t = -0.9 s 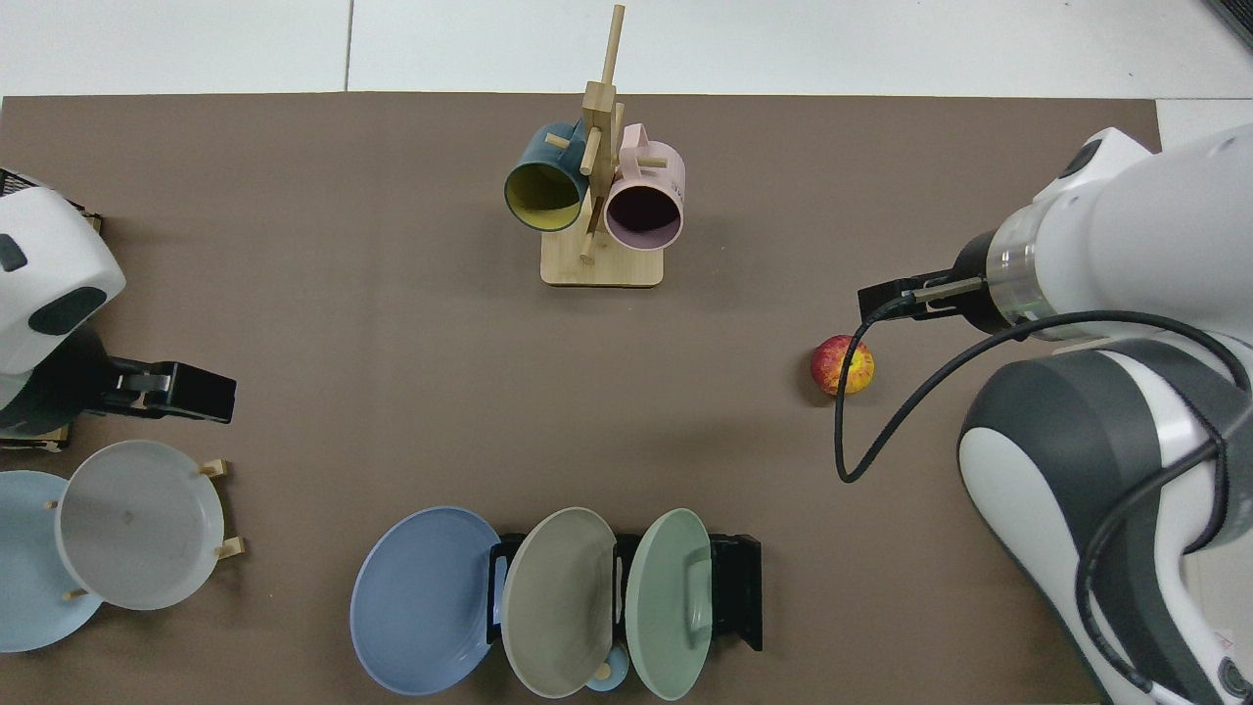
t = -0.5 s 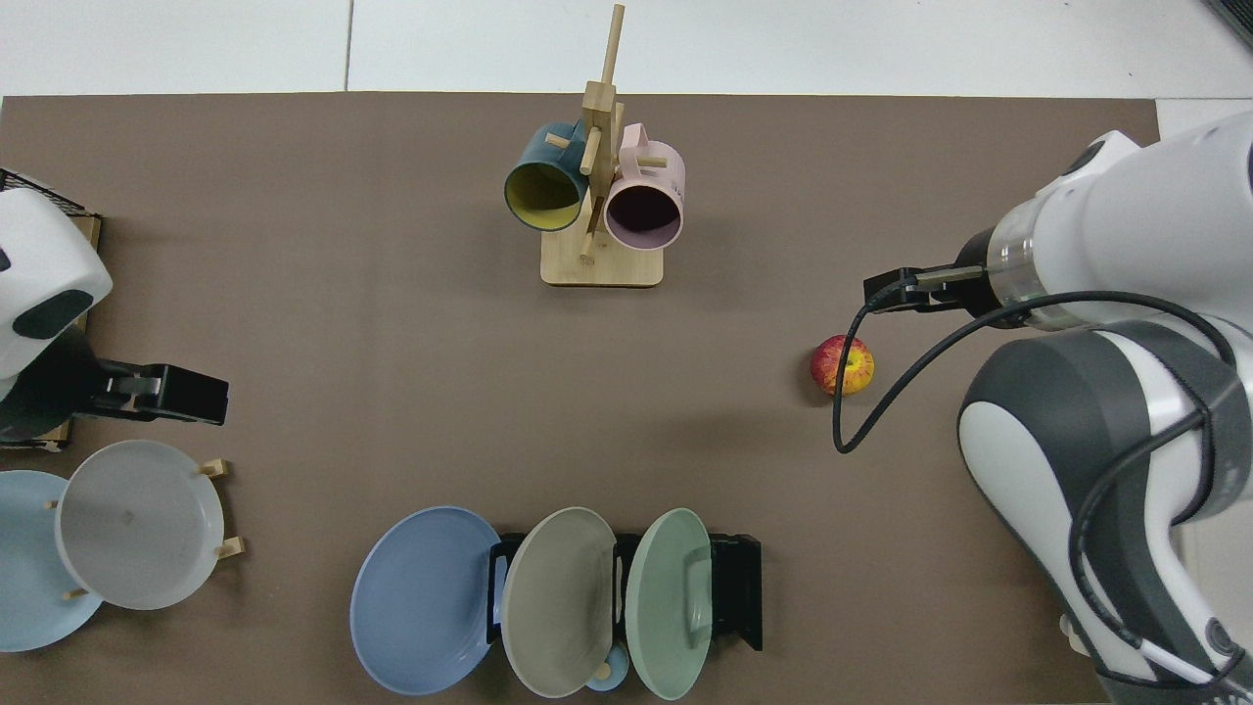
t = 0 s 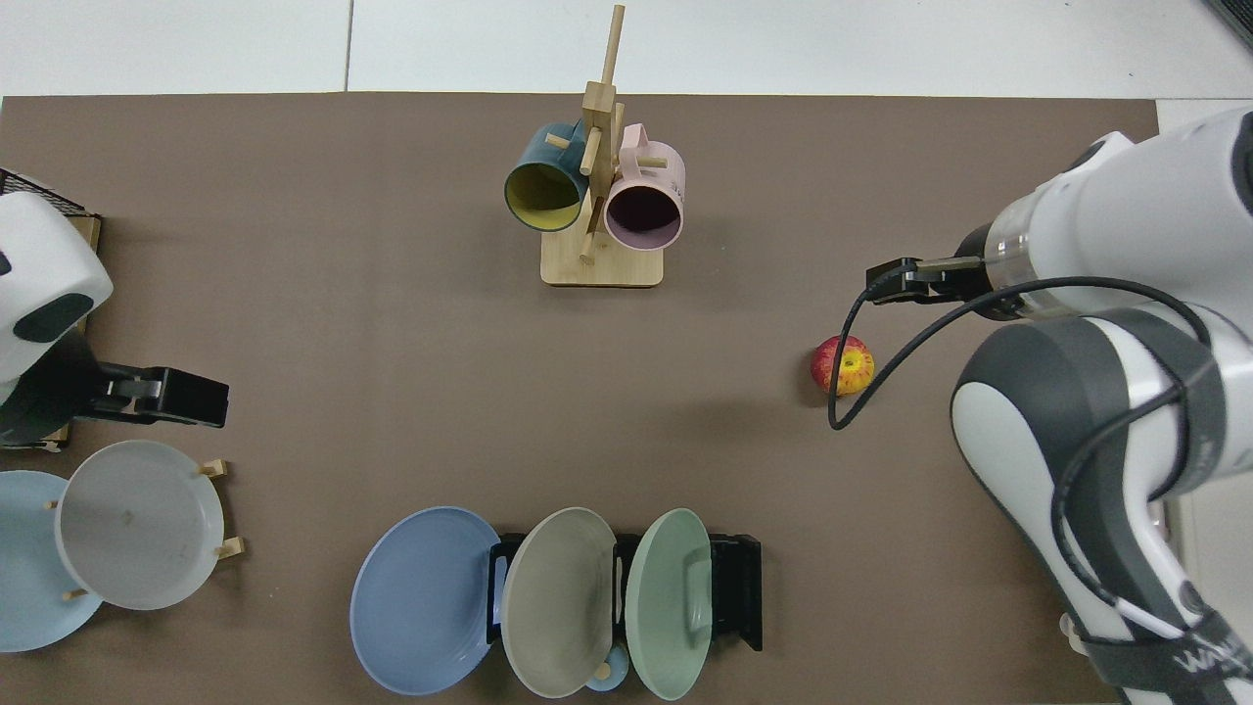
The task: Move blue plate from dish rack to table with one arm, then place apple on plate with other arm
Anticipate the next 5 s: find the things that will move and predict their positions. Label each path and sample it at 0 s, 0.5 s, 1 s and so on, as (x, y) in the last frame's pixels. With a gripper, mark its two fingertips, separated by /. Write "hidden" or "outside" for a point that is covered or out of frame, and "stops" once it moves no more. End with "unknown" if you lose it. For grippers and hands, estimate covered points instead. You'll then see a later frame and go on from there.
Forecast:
blue plate: (425, 599) (425, 599) (425, 599) (425, 599) (418, 595) (390, 576) (391, 534) (434, 448) (501, 379) (563, 367) (575, 368)
red-yellow apple: (842, 366) (842, 366) (842, 366) (842, 366) (849, 359) (880, 328) (911, 313) (937, 309) (965, 297) (972, 301) (908, 322)
robot's left gripper: (217, 414)/(98, 408) (286, 492)/(181, 482) (373, 559)/(286, 551) (405, 580)/(325, 572) (387, 578)/(359, 575) (352, 560)/(343, 558) (315, 534)/(305, 532) (370, 442)/(362, 443) (440, 370)/(433, 372) (520, 374)/(506, 377) (502, 377)/(474, 380)
robot's right gripper: (973, 294)/(882, 294) (900, 308)/(826, 306) (883, 347)/(813, 342) (873, 365)/(807, 361) (859, 367)/(809, 364) (882, 333)/(827, 329) (935, 309)/(871, 306) (951, 309)/(885, 309) (992, 290)/(923, 292) (993, 302)/(922, 307) (945, 314)/(875, 319)

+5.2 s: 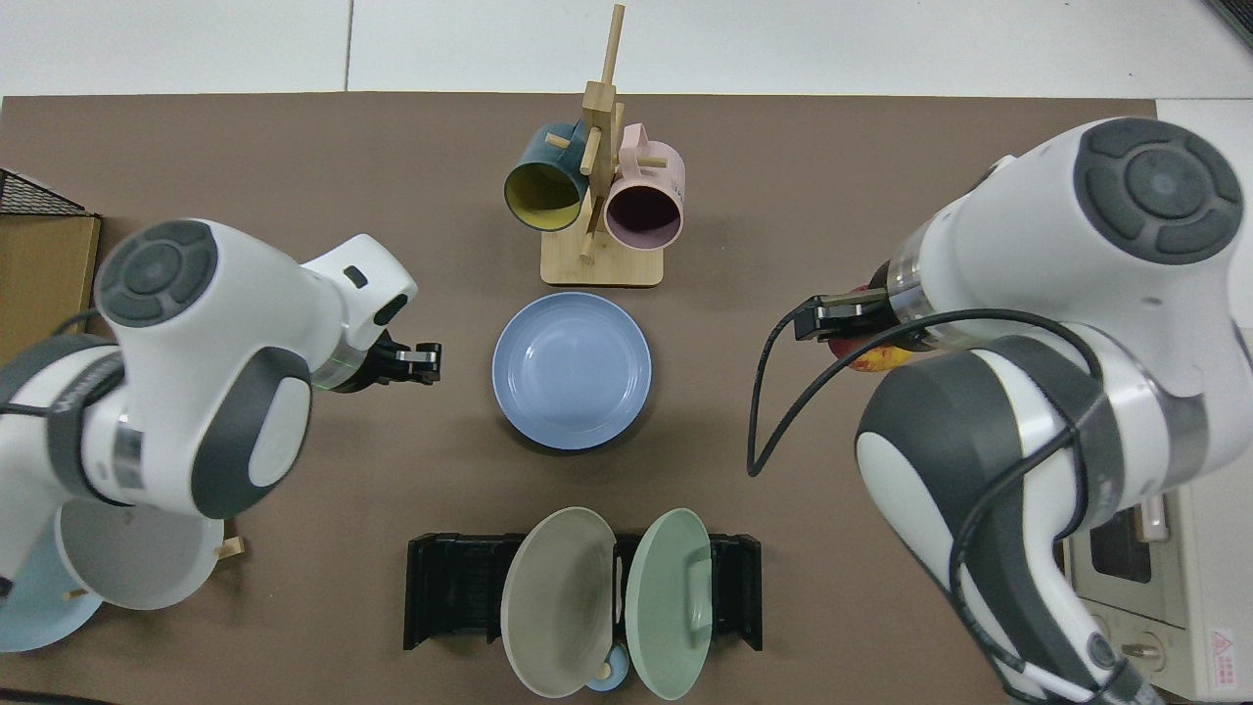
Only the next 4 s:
red-yellow apple: (871, 333) (730, 360) hidden hidden hidden (576, 380) stops
robot's left gripper: (430, 376)/(392, 376) (272, 383)/(172, 369) (254, 378)/(151, 362) (229, 374)/(123, 360) (234, 395)/(127, 379) (207, 401)/(95, 385) (200, 401)/(87, 386) stops
robot's right gripper: (893, 328)/(823, 332) (756, 358)/(690, 355) (649, 400)/(592, 389) (605, 395)/(553, 380) (606, 390)/(553, 374) (665, 304)/(587, 268) (909, 266)/(819, 261) (1087, 285)/(997, 303) (1126, 306)/(1033, 323)

